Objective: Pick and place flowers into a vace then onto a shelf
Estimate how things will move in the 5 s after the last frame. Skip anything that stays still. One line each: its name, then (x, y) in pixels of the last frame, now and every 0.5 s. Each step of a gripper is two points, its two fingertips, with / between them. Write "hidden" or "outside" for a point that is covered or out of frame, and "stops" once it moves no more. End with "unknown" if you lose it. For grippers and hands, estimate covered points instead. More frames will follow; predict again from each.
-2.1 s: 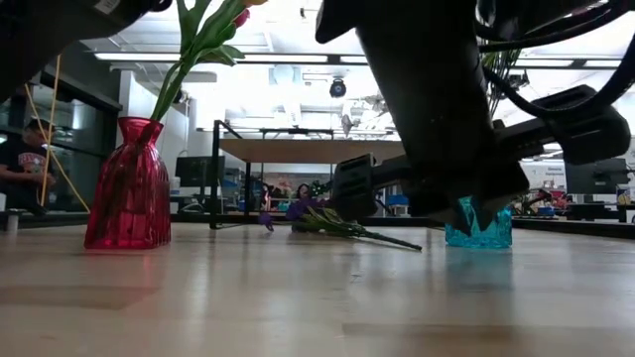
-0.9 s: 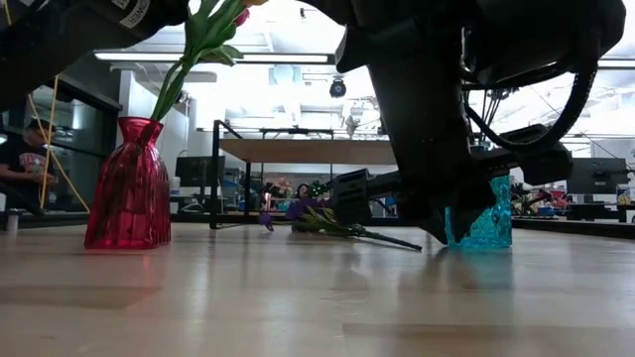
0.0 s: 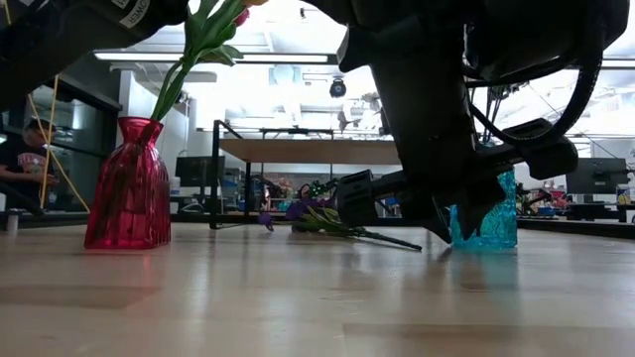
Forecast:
purple flower bunch: (323, 220) (323, 220) (323, 220) (323, 220) (323, 220) (324, 220) (325, 220) (326, 220) (365, 220) (382, 221) (384, 223)
left gripper: (449, 244)/(466, 240) (456, 246)/(472, 242) (457, 245)/(471, 241) (432, 232)/(447, 229) (408, 219)/(422, 216) (393, 217)/(408, 215) (393, 232)/(409, 231) (394, 247)/(410, 246) (396, 247)/(406, 247) (403, 249)/(410, 249) (412, 252)/(420, 252)

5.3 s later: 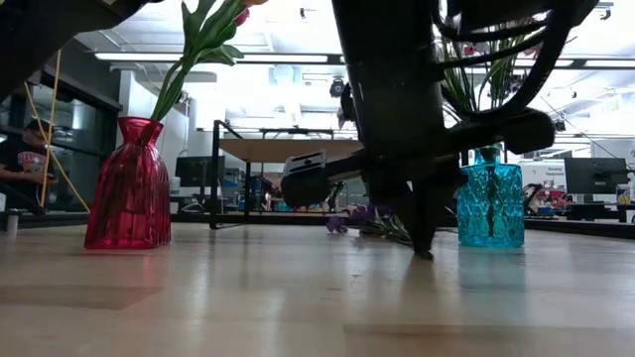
purple flower bunch: (385, 224) (389, 221) (390, 221) (384, 225) (379, 233) (378, 236) (378, 236) (379, 235) (381, 237) (398, 240) (410, 216)
left gripper: (418, 254)/(426, 254) (402, 236)/(411, 236) (392, 224)/(404, 225) (372, 251)/(388, 249) (371, 255)/(399, 249) (374, 241)/(425, 228) (374, 245)/(428, 233) (377, 260)/(424, 253) (388, 267)/(418, 263) (419, 273)/(433, 271) (425, 233)/(442, 236)

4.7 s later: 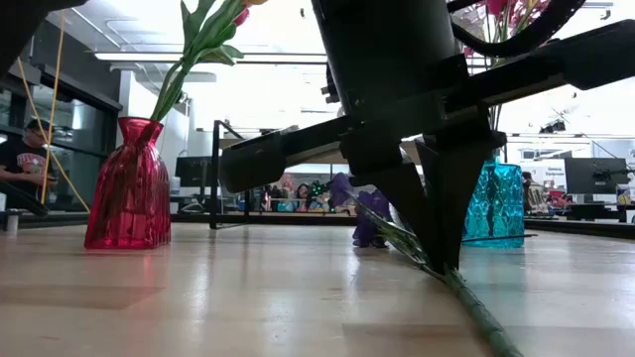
purple flower bunch: (414, 243) (408, 198) (444, 96) (466, 35) hidden hidden hidden hidden hidden hidden hidden
left gripper: (440, 277)/(452, 275) (415, 203)/(435, 210) outside outside outside outside outside outside outside outside outside

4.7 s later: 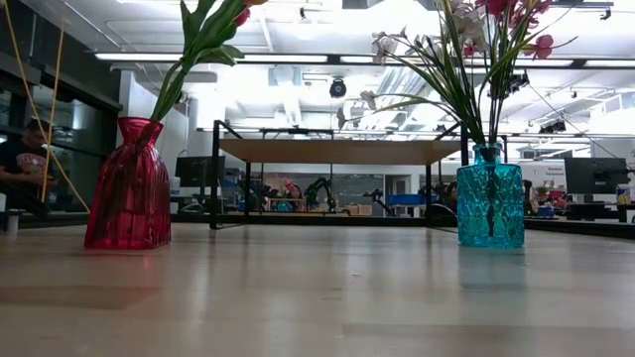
purple flower bunch: hidden hidden hidden hidden hidden hidden (492, 2) (490, 8) (486, 15) (485, 21) (491, 25)
right gripper: outside outside outside outside outside outside outside (475, 8)/(481, 12) (472, 19)/(478, 23) (470, 27)/(477, 32) (474, 37)/(482, 40)

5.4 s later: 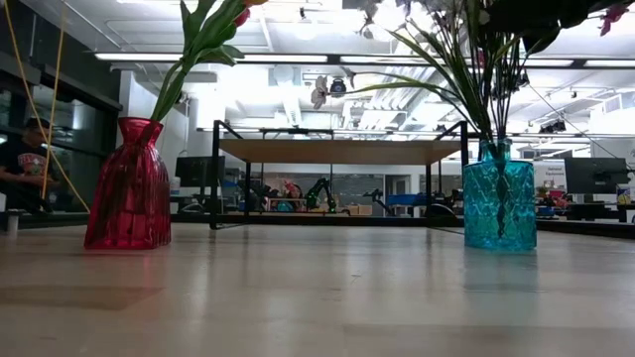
purple flower bunch: (496, 20) (497, 19) (501, 13) (506, 10) (509, 10) (511, 12) (513, 14) stops
blue glass vase: (499, 199) (499, 199) (499, 199) (498, 199) (498, 198) (516, 199) (524, 199) (526, 199) (527, 199) (527, 199) (521, 199)
pink and white flower bunch: (473, 68) (473, 68) (475, 66) (474, 62) (467, 62) (487, 62) (495, 63) (496, 64) (497, 66) (499, 67) (493, 66)
right gripper: (482, 22)/(490, 27) (482, 19)/(490, 24) (484, 9)/(493, 14) (493, 6)/(501, 11) (494, 5)/(503, 10) (496, 6)/(505, 11) (498, 7)/(507, 12) (501, 8)/(509, 13) (504, 11)/(512, 15) (506, 15)/(515, 19) (501, 11)/(510, 15)

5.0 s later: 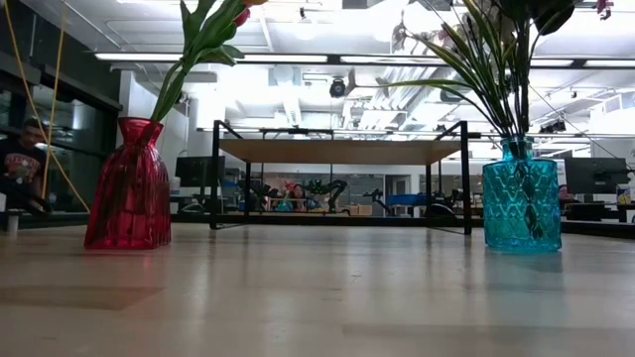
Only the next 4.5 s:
purple flower bunch: (516, 16) (510, 17) (507, 19) (509, 22) (514, 23) (518, 26) (517, 31) (516, 36) (517, 40) (524, 42)
blue glass vase: (521, 199) (521, 199) (516, 199) (515, 199) (515, 199) (519, 199) (528, 200) (538, 200) (544, 200) (545, 200)
pink and white flower bunch: (493, 66) (494, 68) (491, 68) (490, 68) (490, 68) (493, 69) (501, 70) (508, 71) (514, 71) (516, 69)
right gripper: (501, 11)/(510, 15) (495, 13)/(504, 17) (492, 13)/(501, 17) (495, 13)/(503, 17) (500, 14)/(509, 18) (506, 18)/(515, 22) (507, 27)/(516, 31) (509, 36)/(518, 40) (511, 42)/(520, 46) (519, 46)/(528, 50)

